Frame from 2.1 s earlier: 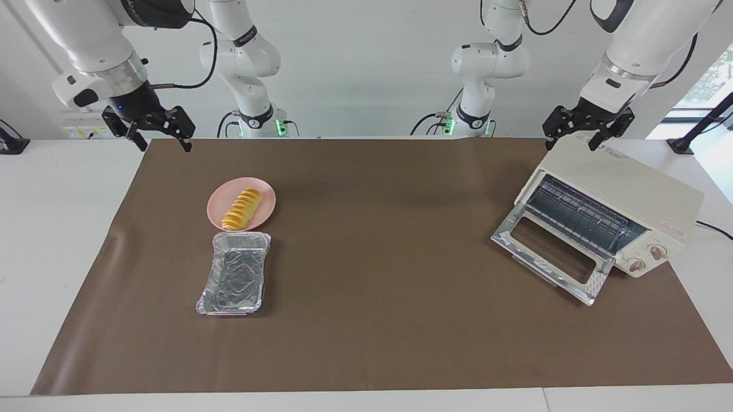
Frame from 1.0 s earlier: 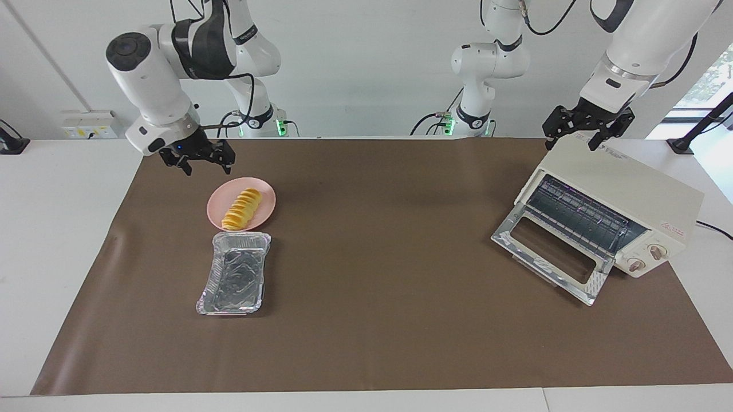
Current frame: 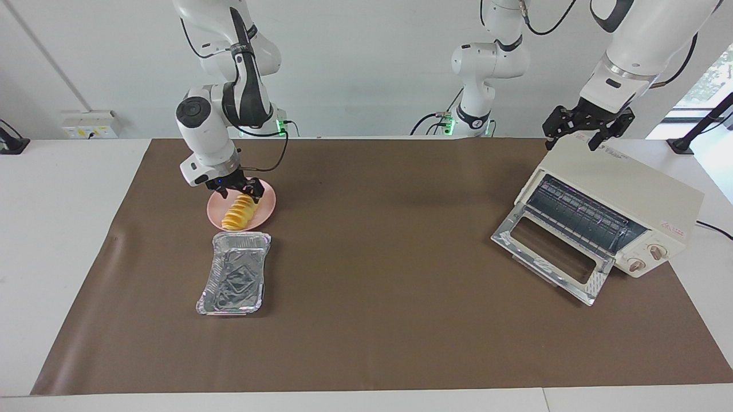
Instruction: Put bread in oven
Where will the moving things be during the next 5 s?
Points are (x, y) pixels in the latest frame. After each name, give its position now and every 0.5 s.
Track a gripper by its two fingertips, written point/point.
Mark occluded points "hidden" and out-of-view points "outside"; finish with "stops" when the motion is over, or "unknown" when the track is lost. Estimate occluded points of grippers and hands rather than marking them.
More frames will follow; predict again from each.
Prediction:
ridged yellow bread: (242, 208) (242, 209) (242, 209) (240, 206) (230, 204) (223, 245) (231, 275) (240, 275) stops
robot's right gripper: (227, 197)/(256, 202) (232, 200)/(254, 204) (238, 202)/(250, 204) (245, 198)/(247, 199) (230, 185)/(232, 185) (224, 237)/(227, 237) (231, 264)/(234, 264) (231, 267)/(243, 266) (178, 268)/(214, 264) (180, 273)/(214, 269) (196, 275)/(226, 272)

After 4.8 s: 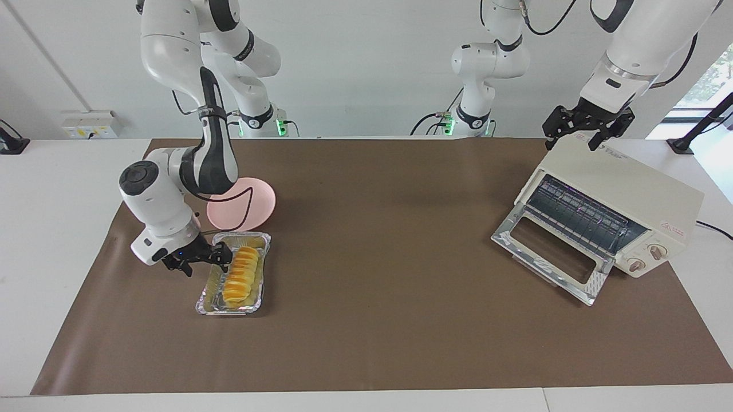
ridged yellow bread: (240, 275) (240, 275) (235, 276) (254, 278) (330, 267) (382, 271) (391, 276) stops
aluminum foil tray: (235, 274) (235, 274) (230, 275) (251, 276) (330, 266) (387, 270) (395, 275) stops
robot's left gripper: (551, 147)/(592, 147) (551, 147)/(592, 147) (551, 147)/(592, 147) (551, 147)/(592, 147) (551, 147)/(592, 147) (551, 147)/(592, 147) (551, 147)/(592, 147) (551, 147)/(592, 147) (548, 147)/(589, 147) (546, 147)/(586, 148) (523, 162)/(563, 164)
robot's right gripper: (191, 274)/(225, 271) (199, 274)/(225, 271) (210, 273)/(211, 273) (224, 277)/(225, 277) (300, 266)/(300, 266) (357, 271)/(358, 271) (365, 275)/(366, 275) (361, 276)/(369, 275) (332, 268)/(366, 264) (237, 236)/(278, 237) (182, 196)/(223, 198)

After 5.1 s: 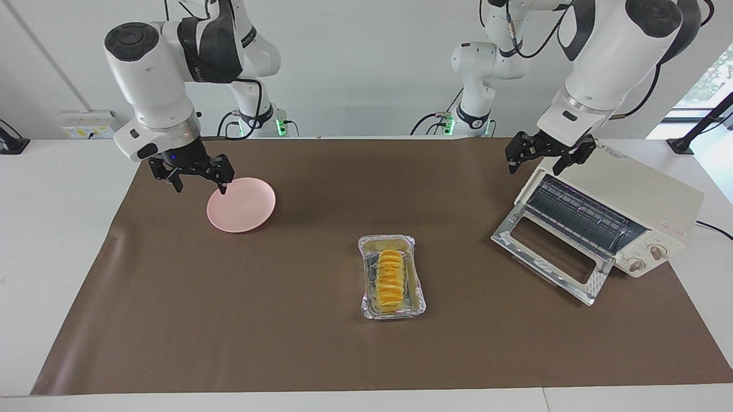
ridged yellow bread: (389, 279) (389, 279) (389, 279) (389, 279) (389, 279) (389, 279) (389, 279) (392, 277) (426, 263) (519, 246) (546, 240)
aluminum foil tray: (392, 278) (392, 278) (392, 278) (392, 278) (392, 278) (392, 278) (391, 277) (395, 276) (430, 261) (523, 242) (547, 233)
robot's left gripper: (515, 170)/(556, 171) (444, 212)/(484, 213) (372, 236)/(408, 236) (352, 258)/(387, 258) (342, 261)/(375, 259) (346, 263)/(374, 261) (351, 265)/(368, 264) (360, 265)/(361, 265) (391, 255)/(391, 254) (486, 243)/(487, 242) (513, 244)/(513, 243)
robot's right gripper: (182, 190)/(223, 192) (177, 184)/(215, 188) (164, 176)/(204, 179) (160, 162)/(200, 165) stops

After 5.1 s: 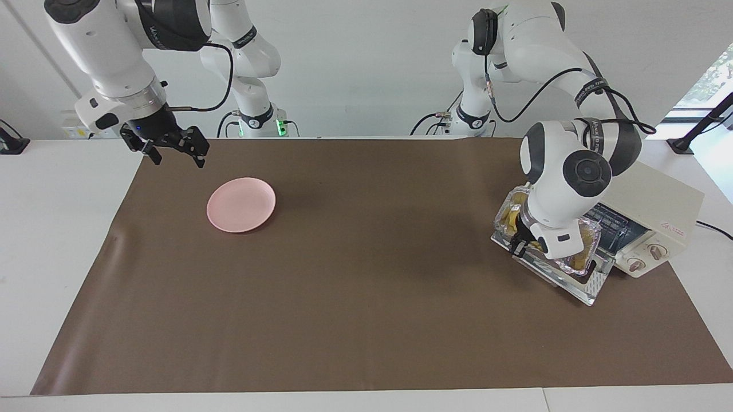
ridged yellow bread: (549, 239) (558, 231) (573, 227) (583, 223) (578, 218) (575, 215) stops
aluminum foil tray: (550, 232) (563, 227) (578, 224) (587, 221) (582, 217) (577, 215) stops
robot's left gripper: (515, 244)/(515, 243) (535, 243)/(535, 243) (554, 237)/(554, 237) (563, 233)/(564, 233) (559, 227)/(560, 227) (557, 223)/(557, 222) (552, 221)/(553, 219) (551, 232)/(563, 211) (551, 236)/(568, 212) (548, 229)/(573, 210) (560, 192)/(594, 183)

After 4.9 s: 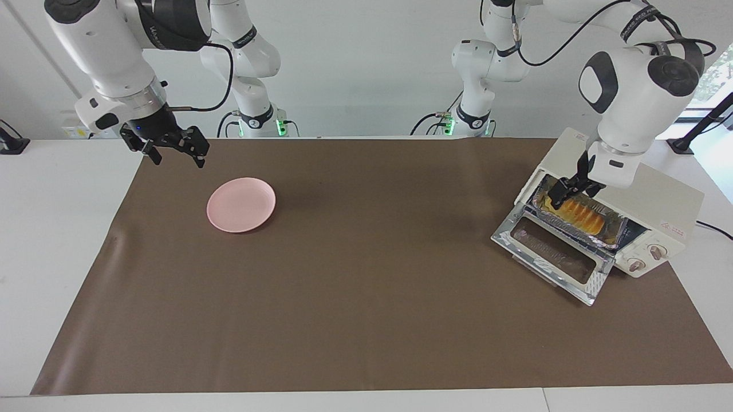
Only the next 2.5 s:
robot's left gripper: (557, 205)/(590, 194) (564, 162)/(600, 157) (571, 145)/(606, 143) (560, 148)/(598, 148) (568, 142)/(607, 142) (563, 139)/(603, 140)

